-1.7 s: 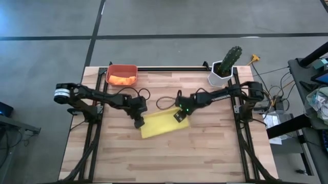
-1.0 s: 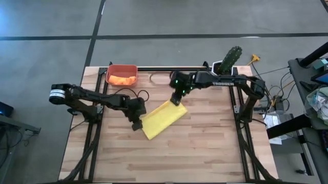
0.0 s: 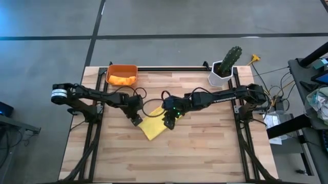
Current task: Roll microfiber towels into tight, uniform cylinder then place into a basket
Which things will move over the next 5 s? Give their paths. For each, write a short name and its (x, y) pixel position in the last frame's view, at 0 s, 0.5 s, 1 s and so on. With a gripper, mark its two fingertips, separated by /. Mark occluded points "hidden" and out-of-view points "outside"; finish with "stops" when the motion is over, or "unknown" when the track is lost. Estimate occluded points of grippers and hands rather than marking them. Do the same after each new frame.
robot's left gripper: (138, 120)/(139, 121) (143, 135)/(143, 135) (130, 130)/(130, 130) (128, 129)/(128, 129) (128, 129)/(128, 129) (128, 129)/(128, 129) (135, 130)/(135, 130) (139, 132)/(138, 135) (142, 135)/(140, 140) (145, 136)/(144, 142) (146, 132)/(145, 138)
robot's right gripper: (162, 118)/(164, 114) (161, 134)/(161, 125) (156, 149)/(153, 141) (158, 147)/(155, 141) (157, 145)/(154, 140) (157, 144)/(157, 143) (155, 140)/(155, 140) (159, 134)/(159, 134) (158, 128)/(158, 128) (157, 126)/(157, 126) (157, 124)/(157, 124)

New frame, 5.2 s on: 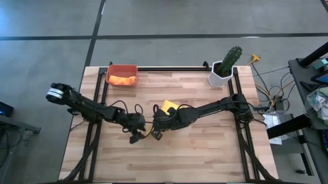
yellow microfiber towel: (165, 120) (164, 120) (162, 125) (159, 131) (158, 133) stops
robot's left gripper: (146, 131)/(146, 137) (147, 132)/(147, 136) (146, 137)/(146, 138) (142, 143)/(142, 143) (141, 145)/(141, 145) (146, 140)/(146, 140) (145, 142)/(145, 142) stops
robot's right gripper: (157, 124)/(157, 124) (158, 124)/(158, 124) (160, 132)/(160, 132) (163, 145)/(163, 145) (171, 143)/(171, 143) (170, 140)/(170, 140) (158, 135)/(159, 132) (158, 135)/(161, 129) (152, 141)/(153, 135) (151, 138)/(151, 134) (151, 135)/(151, 130)

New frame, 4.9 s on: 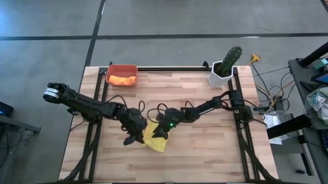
robot's left gripper: (144, 143)/(144, 143) (144, 144)/(144, 144) (144, 144)/(144, 144) (144, 144)/(144, 144) (144, 144)/(144, 144) (144, 143)/(144, 143) (140, 143)/(140, 143) (146, 138)/(146, 138) (147, 136)/(147, 136) (148, 130)/(148, 130) (149, 129)/(149, 129)
robot's right gripper: (152, 136)/(153, 132) (150, 137)/(148, 131) (153, 140)/(151, 134) (151, 140)/(149, 134) (155, 142)/(152, 137) (155, 139)/(154, 137) (162, 142)/(162, 142) (169, 141)/(169, 141) (169, 134)/(169, 134) (170, 129)/(170, 129) (171, 129)/(171, 129)

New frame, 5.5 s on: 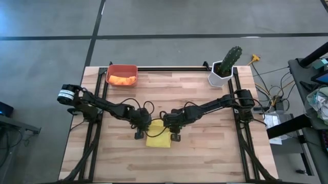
yellow microfiber towel: (158, 133) (158, 133) (159, 133) (159, 132) (159, 132) (159, 132) (159, 132) (160, 133) (161, 134) (166, 140) (170, 144)
robot's left gripper: (149, 128)/(149, 129) (147, 122)/(147, 126) (146, 130)/(146, 133) (149, 136)/(148, 139) (150, 145)/(148, 149) (153, 144)/(150, 150) (152, 142)/(149, 149) (154, 144)/(151, 150) (150, 147)/(150, 148) (147, 148)/(147, 148) (146, 149)/(145, 150)
robot's right gripper: (170, 130)/(170, 128) (165, 131)/(166, 125) (164, 143)/(164, 138) (161, 141)/(161, 137) (169, 147)/(169, 143) (168, 147)/(165, 140) (169, 148)/(167, 141) (168, 146)/(167, 142) (169, 146)/(169, 146) (171, 148)/(171, 148) (178, 156)/(178, 156)

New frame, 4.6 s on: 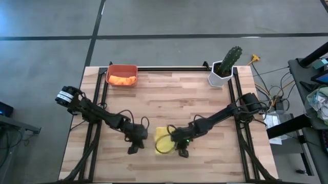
robot's left gripper: (145, 148)/(145, 148) (147, 149)/(147, 149) (154, 141)/(152, 145) (160, 142)/(157, 149) (162, 138)/(160, 146) (159, 142)/(157, 147) (158, 145)/(158, 146) (160, 144)/(157, 150) (158, 145)/(157, 148) (156, 150)/(156, 150) (154, 147)/(154, 148)

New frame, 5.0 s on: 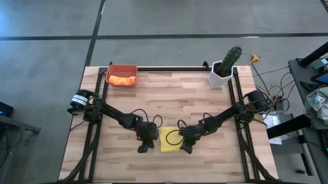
robot's left gripper: (154, 147)/(154, 148) (154, 148)/(154, 149) (161, 141)/(160, 144) (169, 137)/(167, 143) (170, 140)/(168, 146) (165, 141)/(164, 146) (164, 143)/(162, 148) stops
robot's right gripper: (180, 149)/(180, 149) (179, 149)/(179, 149) (179, 143)/(179, 143) (178, 143)/(178, 143) (179, 145)/(179, 145) (183, 144)/(184, 141) (178, 142)/(175, 137) (178, 149)/(174, 145) (176, 147)/(174, 144) (180, 146)/(179, 146) (182, 150)/(182, 150)

